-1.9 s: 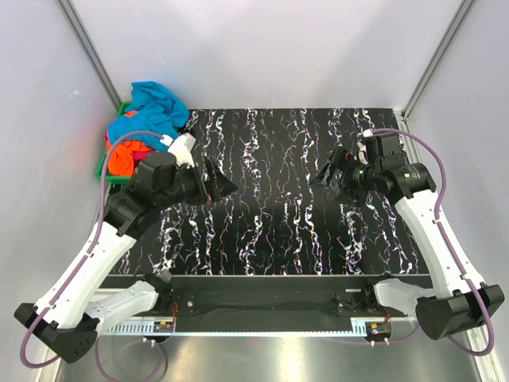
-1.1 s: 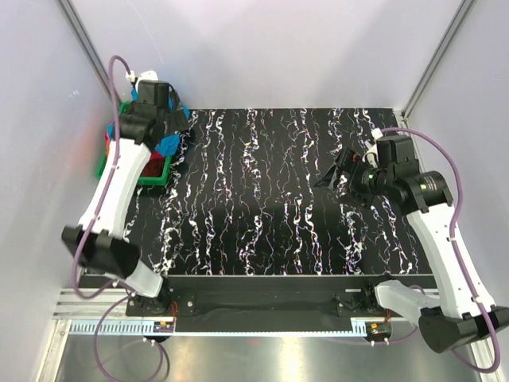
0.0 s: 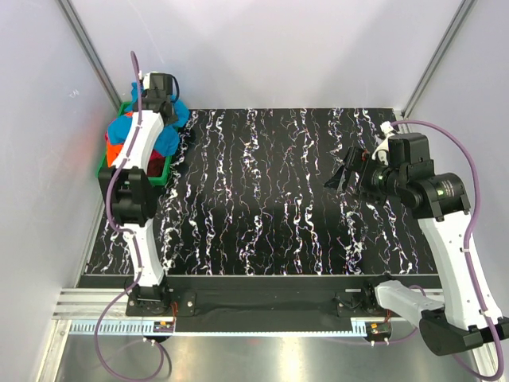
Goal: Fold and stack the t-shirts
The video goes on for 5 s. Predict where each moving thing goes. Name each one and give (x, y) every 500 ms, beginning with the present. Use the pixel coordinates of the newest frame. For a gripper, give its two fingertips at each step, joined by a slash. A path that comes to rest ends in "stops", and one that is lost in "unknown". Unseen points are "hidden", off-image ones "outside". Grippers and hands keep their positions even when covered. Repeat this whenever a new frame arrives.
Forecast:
blue t-shirt: (151, 118) (152, 121) (198, 86) (265, 201) (266, 205) (266, 206) (266, 207) (266, 207) (267, 198) (274, 168) (281, 180)
robot's left gripper: (157, 125)/(166, 122) (169, 141)/(169, 141) (197, 48)/(197, 48) (245, 218)/(246, 218) (233, 206)/(249, 203) (221, 201)/(238, 196) (225, 182)/(241, 179) (230, 184)/(245, 181) (239, 172)/(239, 172) (204, 116)/(204, 116) (210, 223)/(211, 223)
robot's right gripper: (325, 184)/(350, 193) (325, 181)/(351, 191) (329, 162)/(354, 174) (329, 180)/(352, 196) (310, 181)/(328, 195) (271, 189)/(285, 197) (297, 186)/(312, 196) (300, 181)/(316, 191) (312, 168)/(312, 168) (359, 92)/(359, 92) (349, 207)/(352, 209)

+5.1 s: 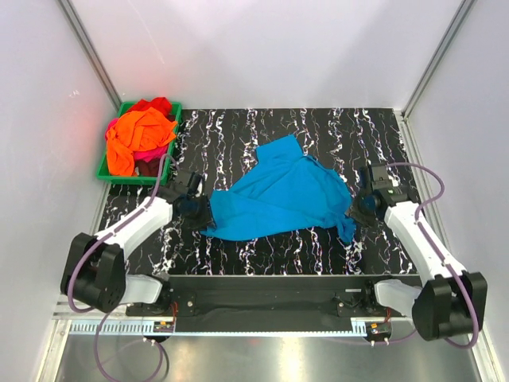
blue t-shirt: (282, 195) (282, 197) (286, 192) (292, 184) (294, 181) stops
robot's left gripper: (209, 228)/(216, 226) (208, 207)/(223, 203) (219, 219)/(231, 215) (215, 175)/(230, 171) (210, 190)/(226, 184) (206, 212)/(222, 206) stops
robot's right gripper: (345, 215)/(353, 221) (335, 216)/(344, 224) (327, 222)/(336, 230) (325, 192)/(334, 197) (274, 160)/(281, 163) (253, 171)/(260, 171) (257, 173)/(264, 172) (256, 173)/(263, 173) (257, 173)/(264, 172) (259, 174)/(264, 173) (261, 174)/(262, 174)

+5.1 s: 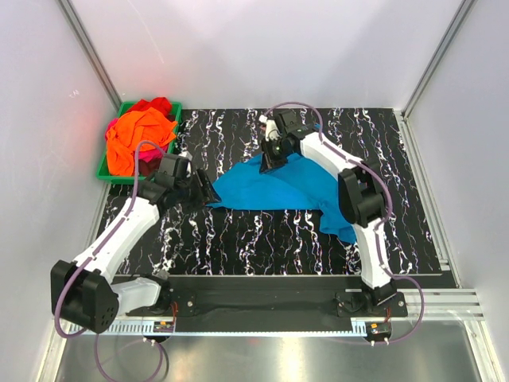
blue t-shirt: (294, 181) (292, 185) (286, 191) (286, 191) (286, 191) (286, 191) (286, 190) (286, 189) (290, 182) (286, 185) (286, 185)
robot's left gripper: (205, 206)/(220, 199) (200, 209)/(215, 201) (222, 217)/(235, 215) (246, 207)/(256, 205) (243, 218)/(254, 216) (246, 215)/(252, 214) (248, 216)/(250, 215) (242, 203)/(242, 203) (181, 212)/(181, 212) (182, 209)/(182, 209) (184, 206)/(184, 206)
robot's right gripper: (260, 173)/(260, 173) (252, 234)/(252, 234) (277, 224)/(286, 223) (307, 217)/(315, 218) (315, 219)/(323, 220) (317, 222)/(326, 223) (318, 221)/(327, 222) (342, 213)/(349, 218) (349, 232)/(355, 238) (339, 242)/(344, 251) (332, 241)/(335, 247)

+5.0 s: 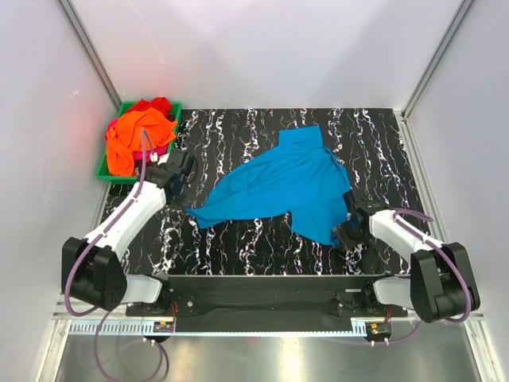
blue t-shirt: (286, 185) (285, 173) (310, 158) (306, 157) (297, 155) (325, 140) (315, 190) (296, 193) (278, 179) (279, 178) (280, 183)
robot's left gripper: (184, 206)/(184, 206) (180, 162)/(180, 162) (138, 116)/(138, 116) (157, 120)/(157, 120) (166, 95)/(166, 95) (150, 109)/(150, 109) (145, 111)/(145, 111) (183, 131)/(183, 131) (193, 122)/(193, 122) (193, 123)/(193, 123) (191, 143)/(191, 143)
robot's right gripper: (332, 240)/(336, 247) (371, 156)/(371, 156) (464, 114)/(464, 114) (448, 104)/(448, 104) (417, 45)/(417, 45) (475, 88)/(475, 88) outside (373, 105)/(373, 105) (348, 100)/(348, 100) (347, 107)/(347, 107) (348, 132)/(348, 132)

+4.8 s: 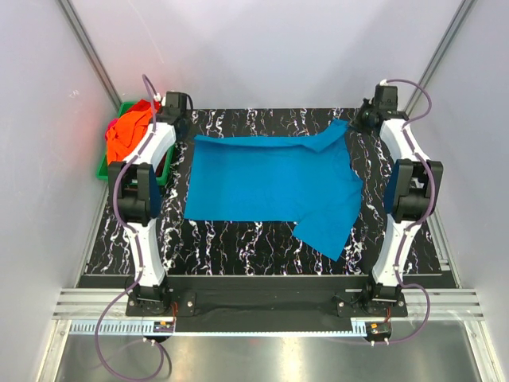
robot's left gripper: (191, 136)/(191, 136) (191, 146)/(191, 146) (192, 159)/(192, 159) (190, 164)/(190, 164) (190, 168)/(190, 168) (191, 160)/(200, 157) (205, 155)/(214, 151) stops
robot's right gripper: (348, 125)/(348, 125) (347, 144)/(347, 144) (347, 154)/(347, 154) (349, 151)/(349, 151) (345, 172)/(345, 172) (343, 154)/(351, 160) (334, 146)/(343, 151) (349, 138)/(349, 138) (333, 122)/(341, 128) (322, 134)/(332, 135) (331, 134)/(338, 134)

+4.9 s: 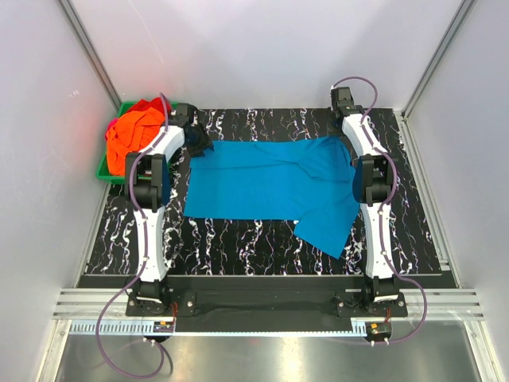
robot's right gripper: (331, 134)/(338, 134) (332, 132)/(338, 132) (328, 136)/(334, 135) (347, 126)/(347, 126) (342, 132)/(347, 137) (349, 130)/(355, 135) (333, 122)/(342, 123) (340, 130)/(347, 130) (344, 127)/(344, 127) (348, 130)/(349, 133) (358, 135)/(363, 141)

